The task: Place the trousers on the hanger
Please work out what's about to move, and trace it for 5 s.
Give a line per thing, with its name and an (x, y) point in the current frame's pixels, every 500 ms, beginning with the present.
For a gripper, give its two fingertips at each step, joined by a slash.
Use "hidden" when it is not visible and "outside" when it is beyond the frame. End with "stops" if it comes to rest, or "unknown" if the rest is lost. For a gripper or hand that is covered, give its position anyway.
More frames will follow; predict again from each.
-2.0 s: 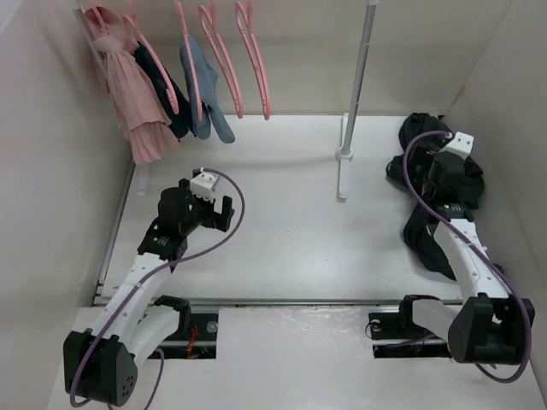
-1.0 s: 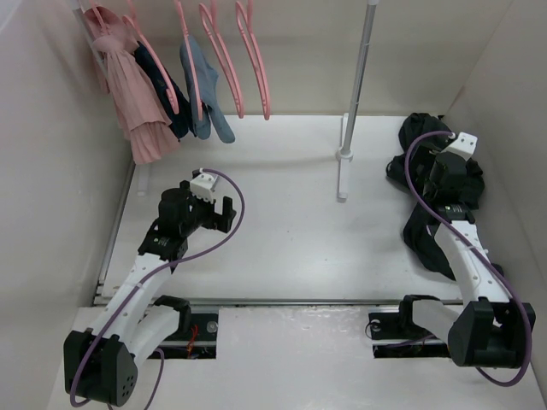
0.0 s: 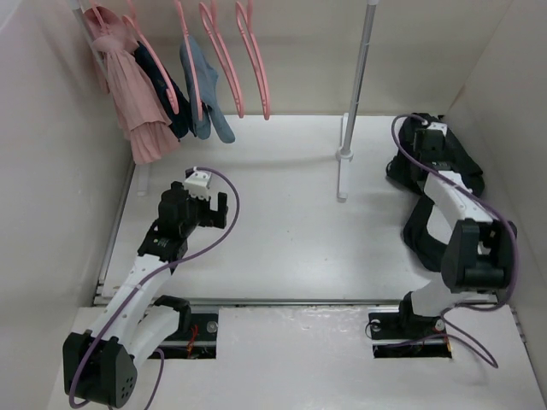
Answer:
black trousers: (439, 195) (440, 195) (430, 194) (392, 191) (357, 209) (342, 217) (338, 208) (349, 197) (351, 198) (351, 199) (354, 192)
robot's left gripper: (196, 199)/(227, 207) (201, 200)/(230, 212) (207, 201)/(229, 213) (209, 195)/(234, 215) (221, 209)/(239, 235) (230, 222)/(237, 240) (229, 224)/(229, 227) (214, 179)/(215, 182) (229, 191)/(235, 213) (247, 230)/(254, 251) (238, 240)/(239, 242)
robot's right gripper: (405, 170)/(434, 175) (424, 180)/(451, 185) (432, 188)/(432, 188) (294, 201)/(295, 201) (293, 184)/(322, 183) (338, 219)/(363, 229) (358, 192)/(358, 192) (414, 145)/(414, 145) (391, 159)/(416, 172) (356, 213)/(377, 232) (369, 222)/(369, 222)

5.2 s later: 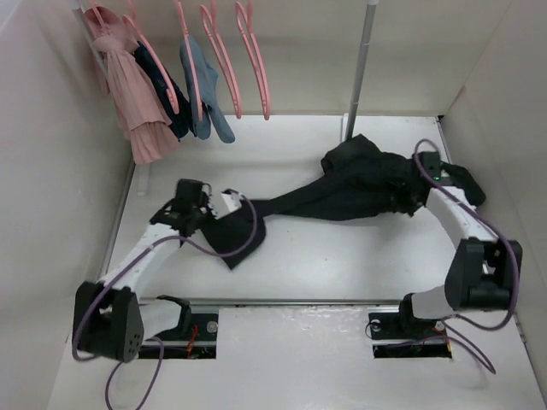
black trousers: (356, 190) (372, 181) (376, 198) (375, 195) (370, 191) (353, 189) (358, 200) (357, 202) (361, 197) (363, 180) (363, 183)
robot's left gripper: (198, 213)/(199, 216) (190, 184)/(194, 197) (239, 211)/(242, 239) (256, 255)/(254, 264) (212, 168)/(213, 170) (170, 188)/(173, 188) (177, 200)/(196, 216) (192, 233)/(206, 254) (184, 255)/(186, 257) (146, 195)/(148, 197) (159, 231)/(174, 241)
robot's right gripper: (394, 206)/(394, 206) (446, 152)/(446, 152) (440, 169)/(440, 169) (435, 176)/(435, 176) (443, 175)/(443, 175) (465, 155)/(465, 155) (451, 165)/(451, 165) (447, 168)/(447, 168) (448, 167)/(448, 167) (468, 123)/(468, 123) (472, 130)/(472, 130)

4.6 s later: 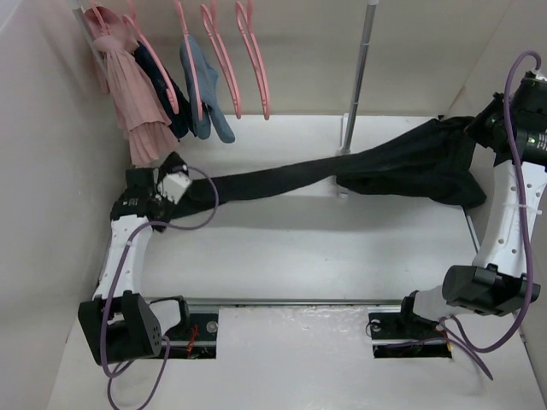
black trousers: (363, 173) (362, 184) (357, 189) (353, 191) (358, 178) (366, 196) (368, 218) (356, 229) (350, 234) stops
robot's left gripper: (152, 216)/(162, 222) (168, 214)/(182, 224) (184, 193)/(196, 209) (193, 186)/(200, 207) (186, 168)/(187, 171) (163, 223)/(164, 225) (160, 249)/(161, 251) (157, 246)/(165, 269) (160, 239)/(173, 255) (159, 206)/(173, 220) (190, 200)/(203, 217)
robot's right gripper: (469, 126)/(469, 126) (471, 132)/(471, 132) (462, 142)/(462, 142) (459, 145)/(459, 145) (460, 138)/(460, 138) (457, 205)/(457, 205) (466, 237)/(466, 237) (483, 212)/(491, 244) (398, 202)/(419, 220) (422, 171)/(444, 192) (417, 166)/(440, 179)

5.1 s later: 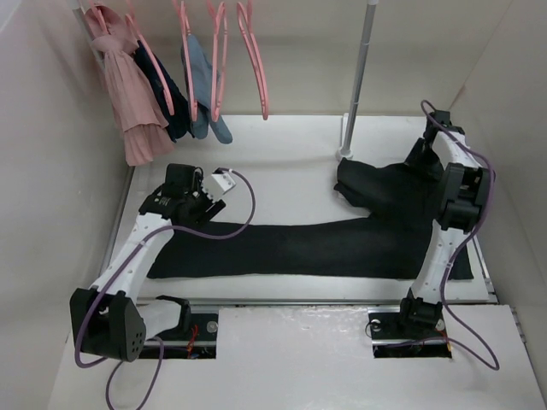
black trousers: (346, 233) (346, 234) (346, 235) (346, 235) (346, 235) (345, 234) (342, 234) (335, 237) (329, 237) (328, 237) (326, 234)
robot's left gripper: (193, 199)/(206, 215) (206, 193)/(218, 210) (215, 194)/(226, 212) (215, 193)/(226, 211) (214, 194)/(225, 212) (213, 195)/(224, 213) (220, 183)/(236, 201) (225, 183)/(243, 206) (245, 184)/(250, 220) (248, 200)/(248, 202) (210, 198)/(211, 201)
robot's right gripper: (411, 175)/(429, 183) (386, 195)/(386, 195) (390, 184)/(414, 199) (431, 179)/(452, 196) (433, 166)/(457, 179) (435, 178)/(435, 178) (370, 145)/(370, 145) (285, 207)/(285, 207) (256, 213)/(256, 213) (257, 222)/(268, 210) (367, 165)/(392, 175)

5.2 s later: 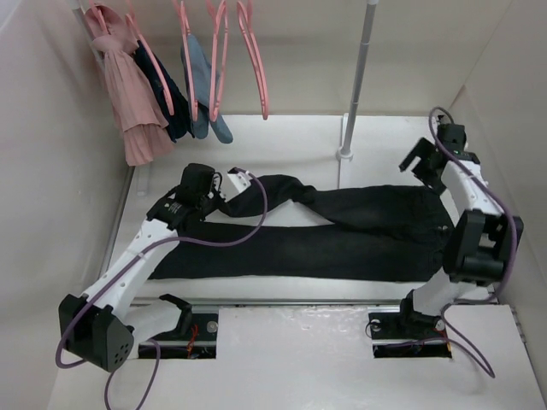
black trousers: (325, 233) (323, 232) (314, 226) (314, 228) (319, 242) (320, 244) (319, 235) (318, 210) (318, 216) stops
robot's left gripper: (205, 197)/(206, 199) (191, 195)/(193, 197) (151, 191)/(153, 193) (150, 194)/(152, 196) (144, 267)/(151, 277) (145, 278)/(157, 290) (160, 278)/(162, 279) (154, 208)/(157, 209) (145, 244)/(158, 255) (144, 239)/(160, 249) (155, 241)/(156, 242)
robot's right gripper: (402, 171)/(424, 188) (410, 187)/(429, 203) (439, 189)/(439, 189) (453, 189)/(453, 189) (470, 232)/(470, 260) (470, 234)/(474, 263) (457, 247)/(457, 247) (449, 197)/(449, 198) (447, 208)/(461, 231) (424, 195)/(440, 218) (425, 196)/(425, 196)

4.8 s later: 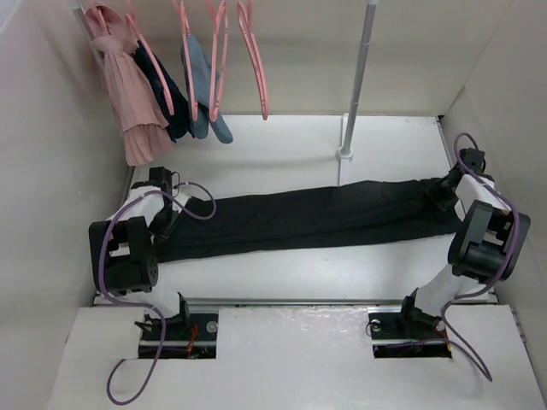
black trousers: (318, 217) (318, 216) (318, 219) (318, 219) (318, 219) (318, 219) (318, 219) (318, 225) (314, 228) (311, 230) (306, 225)
robot's left gripper: (151, 239)/(158, 243) (153, 240)/(154, 241) (160, 233)/(174, 254) (175, 236)/(180, 247) (175, 239)/(178, 245) (178, 243)/(179, 245) (176, 236)/(177, 237) (167, 243)/(168, 244) (168, 259)/(174, 268) (167, 245)/(177, 254) (167, 237)/(179, 247)
robot's right gripper: (425, 200)/(427, 202) (429, 187)/(430, 188) (429, 185)/(430, 186) (427, 182)/(427, 183) (427, 183)/(428, 184) (427, 182)/(428, 183) (429, 183)/(430, 183) (449, 202)/(449, 203) (435, 226)/(448, 252) (440, 223)/(452, 244) (447, 227)/(448, 229)

